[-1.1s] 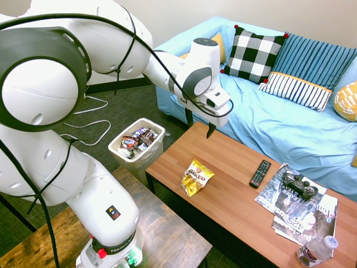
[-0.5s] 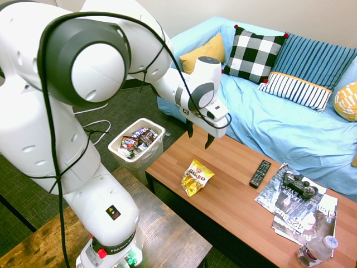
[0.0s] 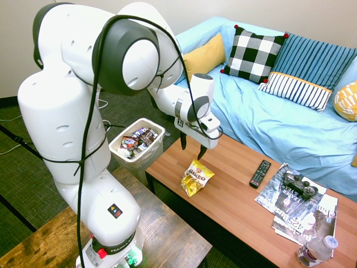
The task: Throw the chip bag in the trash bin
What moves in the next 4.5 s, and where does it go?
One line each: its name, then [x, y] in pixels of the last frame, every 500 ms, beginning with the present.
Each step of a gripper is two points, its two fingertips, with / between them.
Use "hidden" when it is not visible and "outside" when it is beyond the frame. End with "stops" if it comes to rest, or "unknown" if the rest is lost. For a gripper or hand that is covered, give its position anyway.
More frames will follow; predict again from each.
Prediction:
yellow chip bag: [197, 178] [197, 178] [196, 177] [195, 176] [193, 169] [186, 150] [166, 128] [140, 120] [130, 120] [129, 120]
gripper: [198, 159]/[185, 149] [197, 170]/[185, 160] [197, 178]/[185, 169] [197, 176]/[187, 168] [196, 170]/[191, 166] [189, 139]/[188, 139] [161, 116]/[160, 116] [138, 113]/[138, 113] [129, 112]/[129, 112] [130, 112]/[129, 112]

